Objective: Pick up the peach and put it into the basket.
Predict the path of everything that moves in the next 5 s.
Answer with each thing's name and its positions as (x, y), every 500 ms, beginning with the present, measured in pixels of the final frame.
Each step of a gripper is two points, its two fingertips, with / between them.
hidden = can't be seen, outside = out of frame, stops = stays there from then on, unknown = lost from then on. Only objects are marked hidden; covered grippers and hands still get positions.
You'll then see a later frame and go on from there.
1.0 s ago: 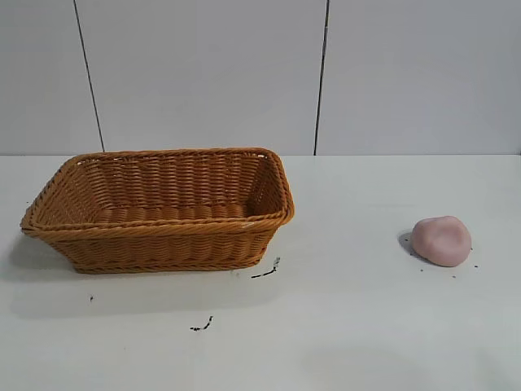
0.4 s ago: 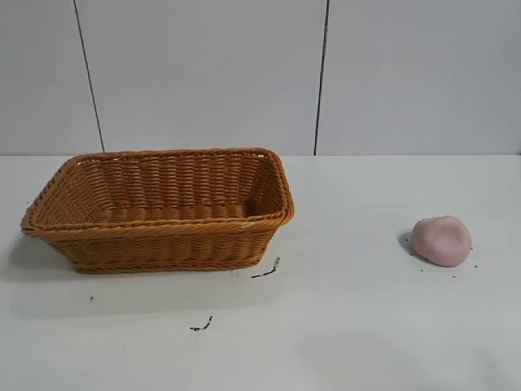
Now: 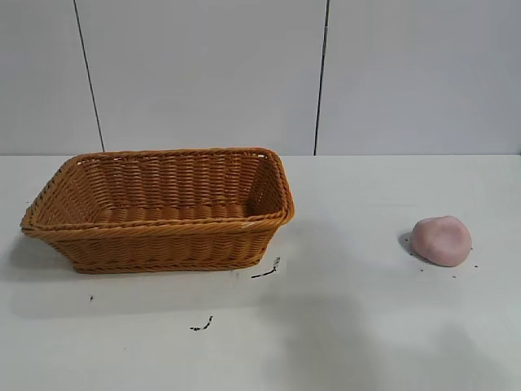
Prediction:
pink peach: (441, 241) (441, 241) (441, 241) (441, 241) (441, 241) (441, 239) (452, 178) (414, 95) (300, 113) (241, 160) (181, 208)
black robot gripper: outside (493, 135)/(519, 132) (440, 200)/(519, 196) (419, 236)/(491, 232) (420, 243)/(479, 239) (425, 247)/(470, 244) (445, 181)/(472, 165) (406, 99)/(436, 79) (288, 105)/(326, 86) (218, 129)/(273, 113) (148, 154)/(221, 139)

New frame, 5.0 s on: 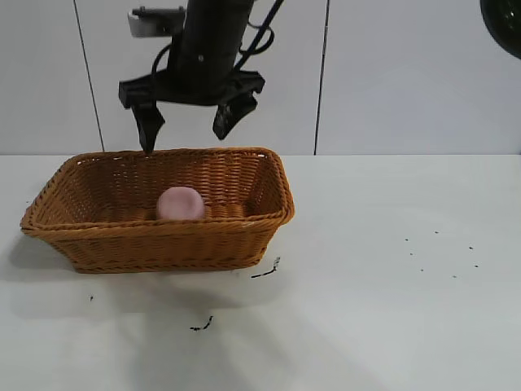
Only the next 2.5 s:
black robot gripper: (148, 154)/(221, 139) (245, 95)/(312, 91) (369, 78)/(436, 80) (403, 64)/(476, 65) outside outside

